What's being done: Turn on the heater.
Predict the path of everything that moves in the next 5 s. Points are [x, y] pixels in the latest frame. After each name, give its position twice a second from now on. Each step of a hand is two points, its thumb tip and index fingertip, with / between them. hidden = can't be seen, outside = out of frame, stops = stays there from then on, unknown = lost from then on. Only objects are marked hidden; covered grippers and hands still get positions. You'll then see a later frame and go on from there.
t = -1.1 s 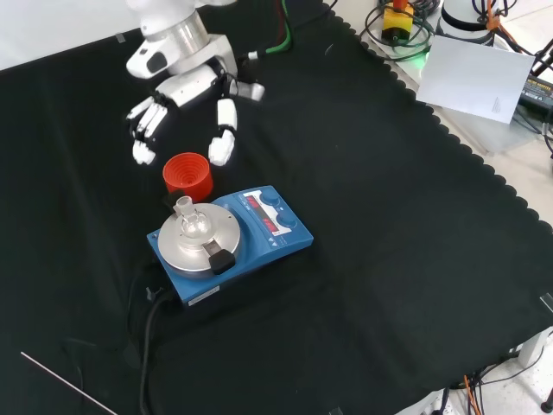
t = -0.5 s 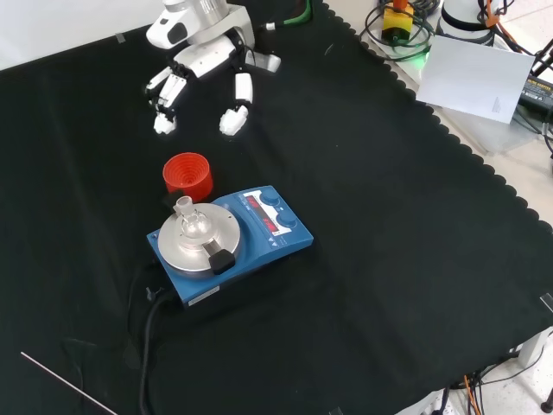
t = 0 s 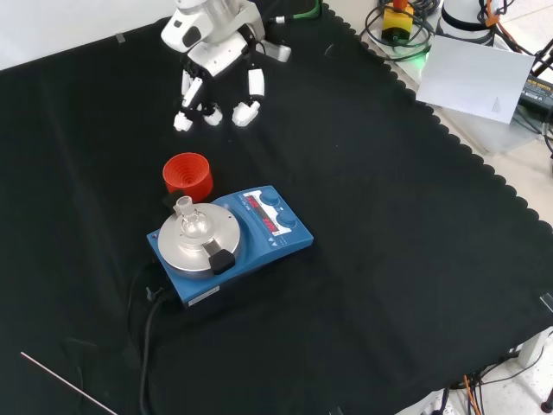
white robot hand: [240, 121]/[181, 126] [252, 122]/[201, 134] [264, 128]/[218, 144] [272, 131]/[231, 151] [280, 130]/[249, 158] [294, 136]/[265, 171] [305, 146]/[279, 183] [312, 155]/[286, 195] [319, 164]/[294, 206] [317, 167]/[291, 208] [314, 167]/[288, 208]

